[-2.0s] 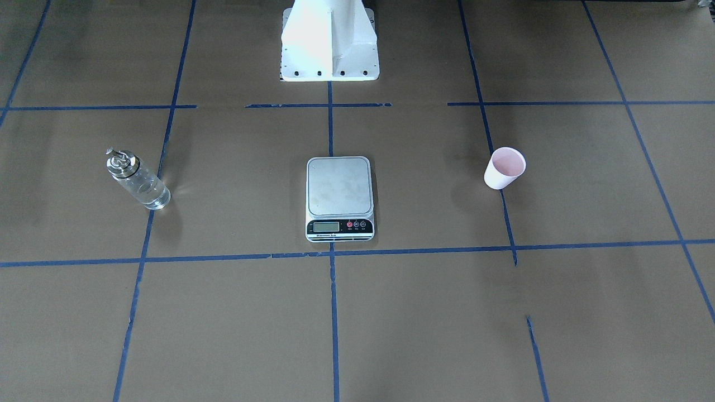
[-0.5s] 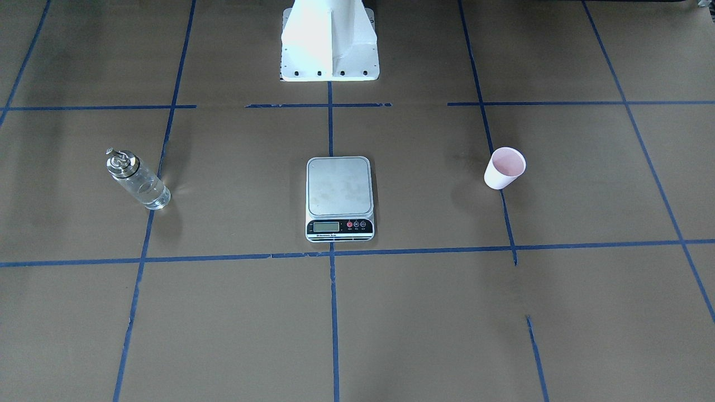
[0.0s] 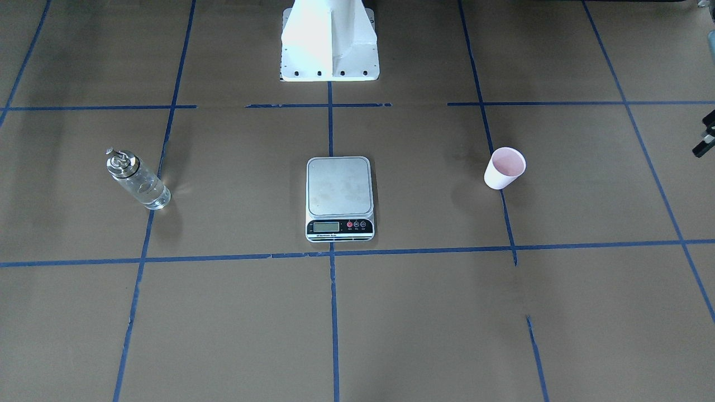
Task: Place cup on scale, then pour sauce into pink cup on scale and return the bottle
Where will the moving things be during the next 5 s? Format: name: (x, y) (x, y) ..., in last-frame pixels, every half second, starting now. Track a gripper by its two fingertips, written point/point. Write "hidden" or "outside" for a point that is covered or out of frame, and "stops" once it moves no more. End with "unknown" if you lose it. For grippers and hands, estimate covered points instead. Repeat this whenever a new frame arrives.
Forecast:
pink cup: (504, 168) (504, 168) (504, 168) (504, 168) (499, 168) (488, 168) (477, 168) (434, 164) (358, 158) (348, 163) (340, 167)
right gripper: (696, 155)/(714, 160) (620, 181)/(645, 184) (569, 184)/(595, 188) (533, 176)/(556, 181) (509, 170)/(529, 175) (501, 168)/(515, 171) (494, 165)/(501, 167) (452, 160)/(456, 162) (373, 153)/(379, 154) (364, 158)/(369, 159) (356, 163)/(361, 164)

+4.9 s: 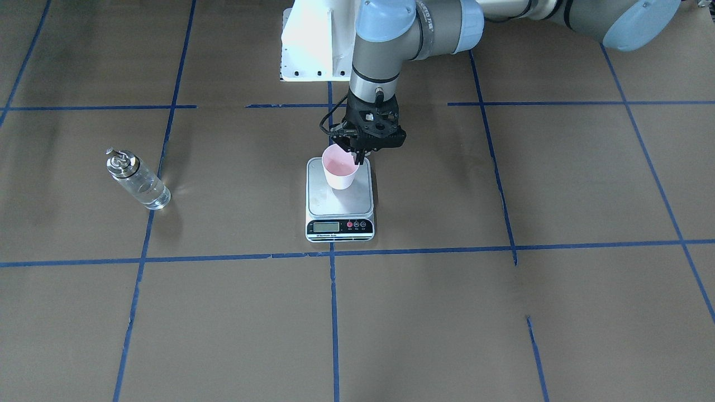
left gripper: outside outside outside outside (0, 154)/(8, 142) (43, 142)/(87, 130) (87, 122)/(143, 114) (93, 126)/(147, 118) (102, 145)/(152, 140) (109, 157)/(161, 154) (114, 167)/(168, 166)
right gripper: (356, 162)/(361, 163) (355, 165)/(361, 166) (360, 168)/(371, 168) (437, 162)/(469, 167) (514, 156)/(567, 166) outside outside outside outside outside outside

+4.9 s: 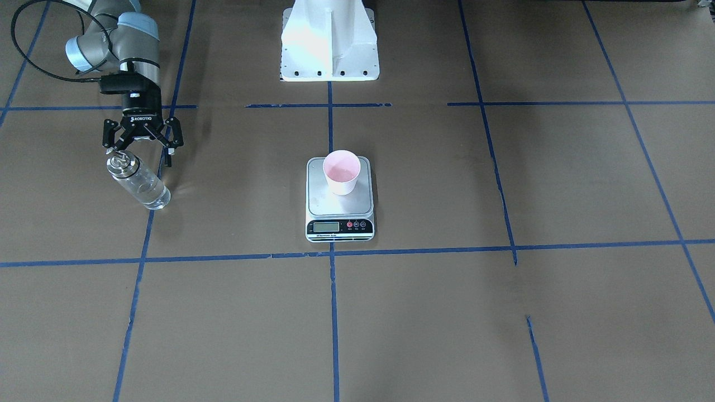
clear glass bottle with metal spout: (139, 180) (139, 180) (139, 180) (139, 180) (139, 180) (139, 180) (139, 180) (140, 180) (153, 177) (167, 174) (182, 171)
left gripper: (114, 166)/(169, 165) (113, 170)/(167, 169) (111, 173)/(164, 173) (109, 176)/(159, 177) (110, 179)/(159, 180) (110, 183)/(158, 184) (114, 186)/(156, 186) (118, 188)/(154, 188) (132, 187)/(169, 186) (147, 185)/(184, 184) (162, 182)/(201, 182)

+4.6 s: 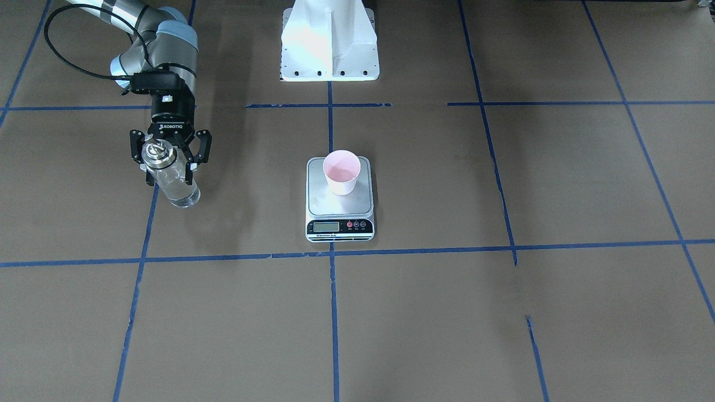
clear glass bottle with metal spout: (171, 173) (187, 171) (203, 169) (219, 166) (233, 170) (247, 175) (258, 171) (266, 162) stops
left gripper: (151, 184)/(189, 183) (167, 181)/(205, 182) (183, 178)/(222, 180) (199, 175)/(238, 179) (219, 177)/(251, 184) (240, 178)/(263, 190) (256, 173)/(273, 188) (270, 162)/(279, 179) (273, 158)/(277, 178) stops

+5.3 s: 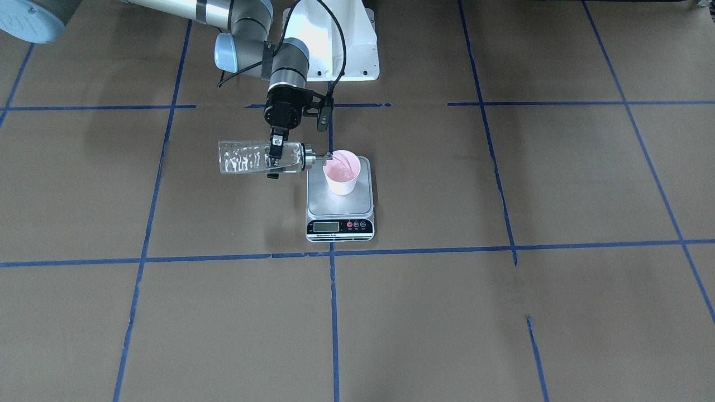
clear glass bottle with metal spout: (266, 157) (265, 157) (266, 157) (268, 154) (270, 152) (252, 150) (224, 149) (199, 153) (179, 158) (201, 152) (185, 155)
left gripper: (275, 157)/(273, 178) (275, 157)/(273, 178) (272, 156)/(276, 176) (265, 156)/(282, 170) (257, 155)/(287, 165) (236, 157)/(271, 160) (206, 159)/(243, 154) (181, 164)/(218, 158) (162, 169)/(200, 164) (185, 166)/(221, 158) (167, 168)/(205, 162)

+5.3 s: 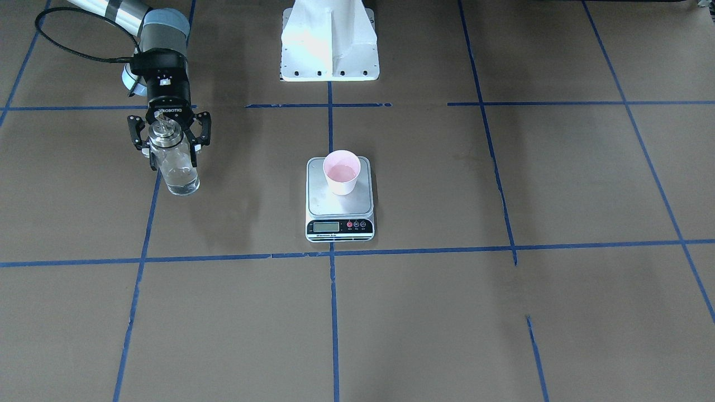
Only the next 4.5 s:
clear glass bottle with metal spout: (174, 156) (171, 160) (167, 169) (165, 172) (163, 174) (162, 177) stops
left gripper: (154, 169)/(194, 165) (151, 173)/(190, 169) (147, 181)/(186, 178) (145, 183)/(184, 181) (144, 185)/(182, 183) (139, 186)/(181, 183) (134, 186)/(179, 183) (129, 183)/(180, 179) (125, 174)/(177, 171) (96, 154)/(151, 157)

